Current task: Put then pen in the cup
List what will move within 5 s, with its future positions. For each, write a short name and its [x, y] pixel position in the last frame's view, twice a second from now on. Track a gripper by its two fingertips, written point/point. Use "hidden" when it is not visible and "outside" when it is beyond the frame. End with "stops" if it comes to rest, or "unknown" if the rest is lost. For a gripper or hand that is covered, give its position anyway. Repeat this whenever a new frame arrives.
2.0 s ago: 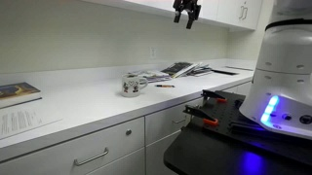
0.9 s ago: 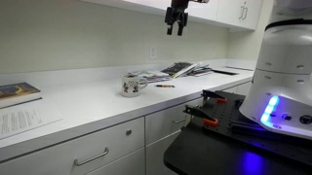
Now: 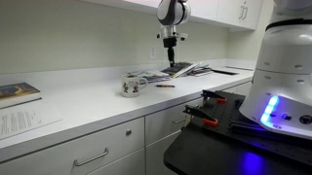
orange and black pen: [165, 86] [165, 86] [165, 86] [165, 86] [163, 86] [161, 84] [155, 76] [149, 68] [143, 64] [140, 70] [140, 78]
gripper: [172, 64]/[172, 67] [172, 65]/[171, 68] [165, 76]/[165, 81] [167, 82]/[167, 86] [167, 85]/[167, 86] [167, 83]/[168, 83] [164, 69]/[166, 70] [150, 67]/[152, 68] [147, 58]/[149, 59] [144, 62]/[146, 64] [137, 70]/[142, 74]

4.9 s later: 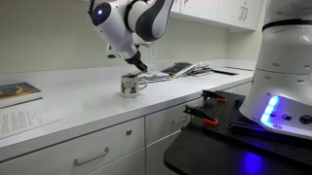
orange and black pen: [137, 74] [146, 86] [147, 86] [147, 86] [147, 86] [147, 86] [147, 86] [150, 83] [156, 79] [152, 73] [143, 68]
gripper: [140, 69]/[144, 72] [139, 66]/[145, 74] [155, 68]/[157, 74] [152, 73]/[146, 76] [149, 78]/[142, 81] [147, 84]/[142, 87] [144, 85]/[142, 86] [145, 83]/[145, 84] [152, 77]/[152, 77] [148, 70]/[148, 70] [138, 60]/[139, 60]

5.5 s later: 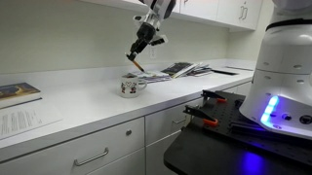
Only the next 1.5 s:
gripper: [130, 60]/[131, 60] [121, 62]/[122, 62] [123, 68]/[125, 68] [126, 68]/[134, 67]

